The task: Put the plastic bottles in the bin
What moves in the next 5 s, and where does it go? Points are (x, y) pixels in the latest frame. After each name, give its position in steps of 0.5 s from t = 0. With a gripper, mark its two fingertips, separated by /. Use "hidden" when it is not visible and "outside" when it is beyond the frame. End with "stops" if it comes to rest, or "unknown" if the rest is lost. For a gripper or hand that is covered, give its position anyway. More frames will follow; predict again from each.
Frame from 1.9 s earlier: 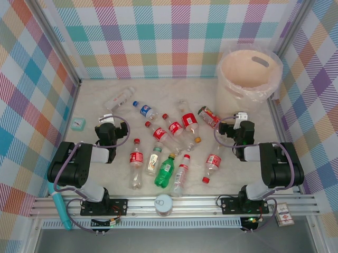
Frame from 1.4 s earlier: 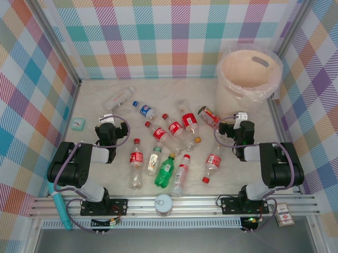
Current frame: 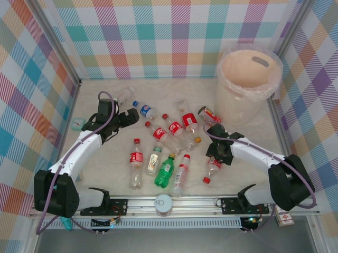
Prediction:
clear cola bottle with red cap: (214, 162) (217, 142) (223, 74) (258, 65) (262, 73) (247, 91) (243, 91) stops
clear bottle with white label: (119, 99) (119, 99) (119, 99) (119, 99) (119, 100) (119, 101) (119, 103) (118, 110) (121, 116) (120, 119) (119, 123)
robot's left gripper: (119, 121)/(135, 115) (123, 114)/(140, 108) (114, 93)/(131, 89) (106, 92)/(122, 90) (109, 92)/(124, 90) (111, 95)/(126, 93) (114, 95)/(127, 94) (115, 105)/(130, 102) (112, 126)/(128, 123) (112, 122)/(124, 120) (120, 114)/(134, 110)
robot's right gripper: (212, 154)/(224, 159) (211, 144)/(221, 148) (220, 67)/(230, 69) (263, 54)/(272, 59) (266, 57)/(274, 63) (255, 67)/(269, 76) (249, 72)/(268, 81) (234, 106)/(251, 115) (230, 116)/(246, 126) (232, 120)/(248, 129) (211, 118)/(226, 125)

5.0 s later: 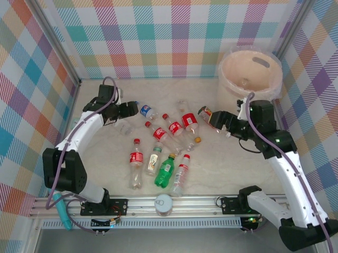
clear bottle with white label: (119, 123) (118, 124) hidden (135, 117) (137, 120) (135, 122) (146, 114) (165, 102) (176, 106) (192, 94) (235, 59)
small bottle with blue label and cap: (146, 111) (146, 111) (147, 111) (151, 109) (157, 108) stops
robot's left gripper: (120, 114)/(134, 110) (115, 136)/(129, 126) (117, 132)/(128, 125) (133, 115)/(145, 111) (130, 116)/(146, 113) (129, 132)/(141, 128) (138, 119)/(148, 117) (164, 114)/(171, 114) (173, 116)/(178, 116) (165, 114)/(174, 112) (128, 138)/(144, 133)
robot's right gripper: (211, 118)/(226, 125) (213, 119)/(229, 124) (216, 125)/(231, 131) (199, 119)/(213, 124) (185, 111)/(199, 115) (195, 116)/(211, 121) (179, 107)/(194, 111) (170, 95)/(183, 101) (172, 93)/(181, 99) (189, 80)/(196, 86) (253, 42)/(264, 48)

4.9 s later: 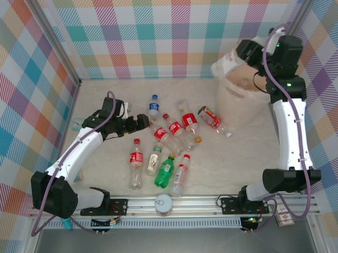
clear cola bottle with red cap: (136, 164) (136, 164) (135, 164) (136, 157) (138, 139) (163, 113) (180, 120) (189, 120) (218, 96) (260, 64) (269, 64)
robot's left gripper: (131, 129)/(147, 124) (124, 158)/(141, 152) (127, 167)/(144, 162) (130, 168)/(141, 163) (131, 156)/(140, 153) (159, 118)/(168, 116) (178, 125)/(186, 124) (181, 125)/(191, 124) (158, 120)/(172, 117) (143, 141)/(158, 139) (143, 146)/(159, 146)
robot's right gripper: (240, 45)/(250, 50) (252, 59)/(264, 65) (250, 55)/(272, 62) (227, 84)/(244, 92) (201, 117)/(216, 124) (184, 115)/(196, 121) (182, 107)/(197, 113) (184, 106)/(192, 110) (209, 80)/(218, 84) (272, 44)/(284, 49) (271, 47)/(283, 51)

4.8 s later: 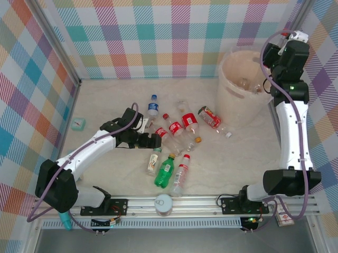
clear cola bottle with red cap: (269, 63) (269, 64) (244, 77) (234, 83) stops
small bottle with cream and green label: (154, 160) (154, 160) (154, 160) (154, 160) (153, 159) (152, 153) (158, 133) (167, 124) (175, 122) (201, 100) (240, 64)
robot's left gripper: (144, 145)/(159, 144) (145, 147)/(160, 147) (143, 152)/(159, 153) (141, 156)/(158, 159) (144, 158)/(158, 161) (146, 157)/(156, 159) (148, 138)/(157, 140) (168, 127)/(175, 128) (175, 126)/(181, 126) (172, 125)/(184, 125) (145, 113)/(160, 109)
robot's right gripper: (271, 47)/(283, 52) (268, 48)/(282, 52) (260, 54)/(281, 60) (252, 56)/(274, 61) (238, 87)/(256, 93) (226, 105)/(241, 111) (199, 114)/(214, 117) (180, 109)/(191, 112) (172, 107)/(180, 110) (177, 102)/(182, 104) (246, 48)/(253, 50)

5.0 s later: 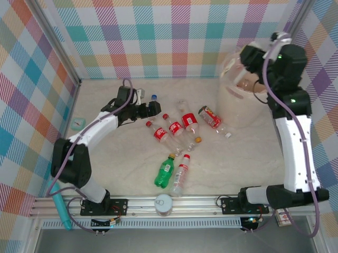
small bottle with cream and green label: (240, 64) (262, 70) (255, 81) (254, 86) (256, 88) (256, 88) (256, 88) hidden hidden hidden hidden
small bottle with blue label and cap: (153, 108) (153, 108) (153, 108) (151, 108) (149, 104) (155, 110) (166, 112) (193, 89) (219, 67) (241, 70) (252, 80)
robot's left gripper: (145, 113)/(160, 109) (143, 107)/(158, 106) (144, 110)/(157, 110) (145, 112)/(154, 111) (143, 104)/(152, 103) (152, 117)/(160, 117) (161, 121)/(167, 121) (164, 120)/(172, 120) (155, 122)/(169, 119) (152, 133)/(166, 128) (154, 136)/(167, 131)
robot's right gripper: (244, 48)/(252, 51) (267, 50)/(276, 53) (251, 69)/(259, 71) (248, 62)/(265, 66) (243, 63)/(262, 68) (183, 96)/(198, 97) (164, 104)/(175, 109) (163, 106)/(169, 109) (199, 69)/(208, 71) (263, 44)/(277, 47) (252, 70)/(263, 71)

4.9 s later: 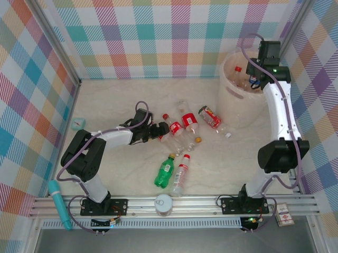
small bottle with blue label and cap: (253, 79) (248, 85) (246, 86) (246, 86) (246, 86) (246, 86) (246, 86) (246, 86) (246, 86) (245, 88) (244, 90)
clear cola bottle with red cap: (165, 138) (164, 137) (166, 137) (166, 127) (166, 121) (170, 120) (175, 108) (224, 80) (261, 64) (253, 78) (249, 80)
robot's left gripper: (154, 136)/(167, 130) (155, 136)/(166, 130) (157, 134)/(166, 129) (159, 116)/(167, 114) (163, 110)/(168, 114) (168, 110)/(172, 114) (163, 109)/(172, 114) (153, 131)/(165, 132) (155, 148)/(167, 149) (153, 153)/(166, 154) (152, 158)/(167, 161)
robot's right gripper: (254, 66)/(266, 67) (245, 77)/(259, 79) (246, 66)/(266, 70) (196, 95)/(210, 97) (174, 102)/(185, 105) (161, 104)/(168, 107) (170, 91)/(177, 93) (247, 39)/(256, 43) (266, 43)/(275, 47) (252, 65)/(261, 68) (248, 68)/(265, 73)

